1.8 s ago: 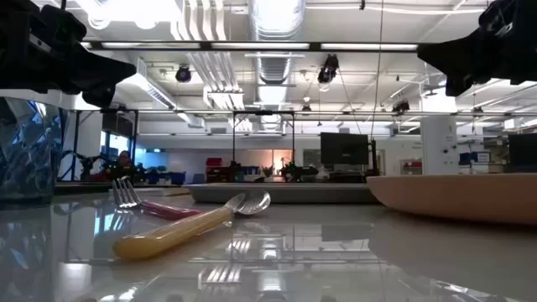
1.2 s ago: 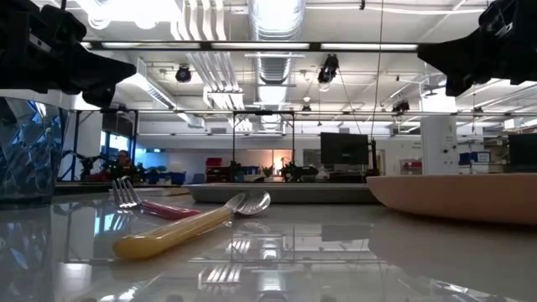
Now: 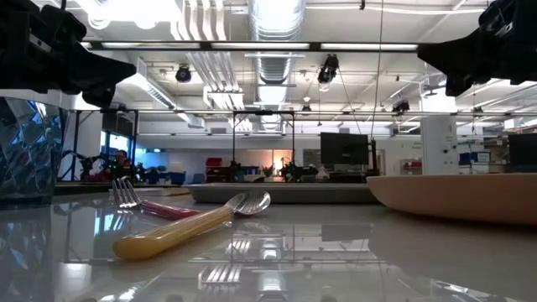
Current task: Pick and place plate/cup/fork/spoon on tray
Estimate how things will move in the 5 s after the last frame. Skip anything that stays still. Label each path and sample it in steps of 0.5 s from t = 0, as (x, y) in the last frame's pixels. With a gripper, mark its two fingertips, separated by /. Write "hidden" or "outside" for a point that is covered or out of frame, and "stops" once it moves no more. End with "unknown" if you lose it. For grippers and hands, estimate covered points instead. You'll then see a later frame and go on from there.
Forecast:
peach plate: (502, 198) (502, 198) (502, 198) (502, 198) (502, 198) (502, 198) (502, 198) (495, 197) (487, 196) (477, 175) (433, 92)
left gripper: (136, 69)/(134, 71) (132, 36)/(131, 41) (120, 6)/(119, 7) (124, 0)/(121, 0) stops
right gripper: (418, 49)/(418, 54) (419, 45)/(417, 50) (423, 24)/(420, 31) (407, 29)/(405, 35) (413, 87)/(416, 91) (407, 138)/(411, 141) (409, 163)/(418, 164) (414, 165)/(422, 168) (419, 168)/(426, 171) (420, 153)/(425, 156) (394, 80)/(398, 84)

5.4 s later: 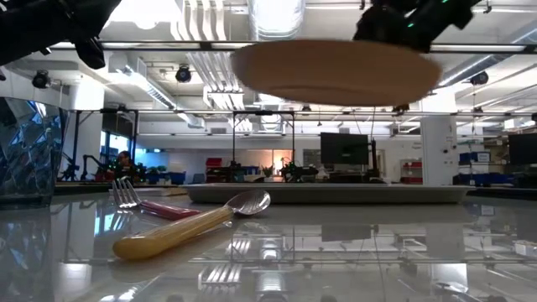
peach plate: (336, 73) (288, 146) (268, 180) stops
left gripper: (125, 0)/(122, 0) (125, 0)/(122, 0) (126, 0)/(122, 0) (133, 9)/(132, 12) (145, 15)/(145, 20) (141, 9)/(140, 13) (126, 0)/(123, 0) outside outside outside outside
right gripper: (357, 69)/(361, 72) (316, 138)/(319, 141) (299, 173)/(306, 175) (283, 145)/(290, 148) (272, 104)/(276, 108) (275, 90)/(280, 94) (283, 87)/(288, 91) (281, 134)/(289, 140) (234, 151)/(253, 159) (208, 179)/(253, 190) (215, 201)/(271, 211)

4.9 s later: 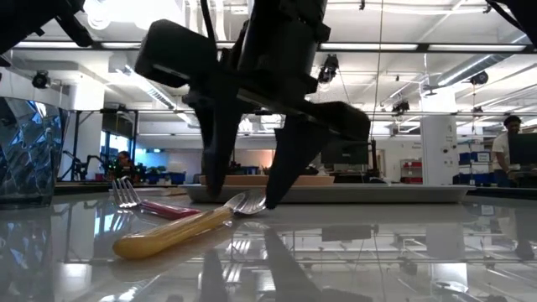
yellow-handled spoon: (192, 225) (226, 224) (326, 216) (379, 165) (368, 99) hidden hidden hidden hidden hidden hidden
right gripper: (213, 198)/(270, 209) (233, 211)/(279, 216) (287, 215)/(306, 208) (314, 177)/(324, 176) (327, 108)/(335, 108) (344, 119)/(350, 119) (363, 150)/(370, 150) (383, 181)/(390, 181) (362, 170)/(377, 169) (291, 112)/(301, 120) (206, 74)/(220, 95)

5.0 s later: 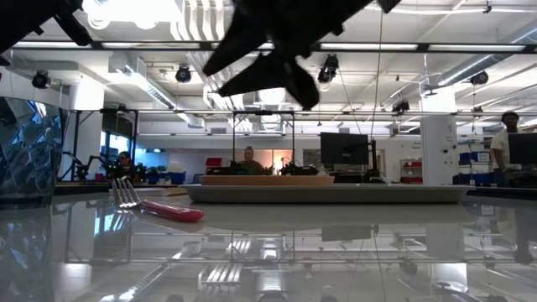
red-handled fork: (156, 205) (154, 205) (153, 205) (151, 205) (154, 205) (157, 205) (158, 206) (158, 206) (157, 205) (153, 205) (229, 184)
right gripper: (206, 74)/(220, 95) (189, 119)/(197, 130) (172, 163)/(175, 165) (155, 208)/(152, 200) (160, 157)/(157, 148) (166, 105)/(162, 96) (151, 147)/(147, 138) (125, 191)/(123, 180) (131, 214)/(127, 203) (133, 212)/(131, 205) (214, 191)/(213, 185)

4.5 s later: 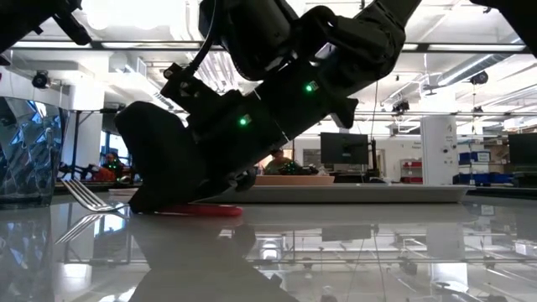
red-handled fork: (153, 205) (229, 184) (304, 164) (352, 157) (358, 168) (362, 178) (365, 186) stops
left gripper: outside outside outside outside outside outside outside outside (85, 87)/(91, 87) (44, 81)/(53, 78) (41, 104)/(58, 99)
right gripper: (133, 212)/(131, 205) (214, 191)/(213, 185) (294, 170)/(295, 165) (344, 162)/(347, 158) (348, 173)/(351, 170) (348, 173)/(351, 167) (343, 155)/(345, 143) (344, 103)/(346, 93) (351, 49)/(353, 45) (367, 33)/(367, 29) (367, 35)/(367, 31)

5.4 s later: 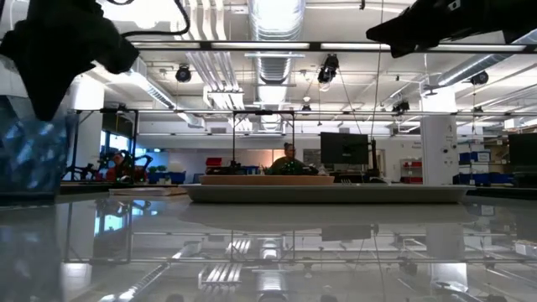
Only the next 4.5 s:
blue faceted cup: (20, 151) (235, 88) (313, 102) (313, 117) (313, 134) (310, 156) (309, 164) (314, 163) (317, 165) (318, 166)
left gripper: (43, 120)/(49, 119) (233, 57)/(237, 55) (307, 85)/(310, 82) (309, 102)/(313, 99) (311, 121)/(314, 118) (310, 143)/(314, 140) (314, 146)/(318, 144) (314, 147)/(320, 145) (315, 135)/(321, 132) (314, 102)/(321, 100)
right gripper: (367, 36)/(367, 32) (388, 28)/(388, 23) (412, 23)/(413, 18) (423, 12)/(424, 8) (432, 3)/(434, 0) stops

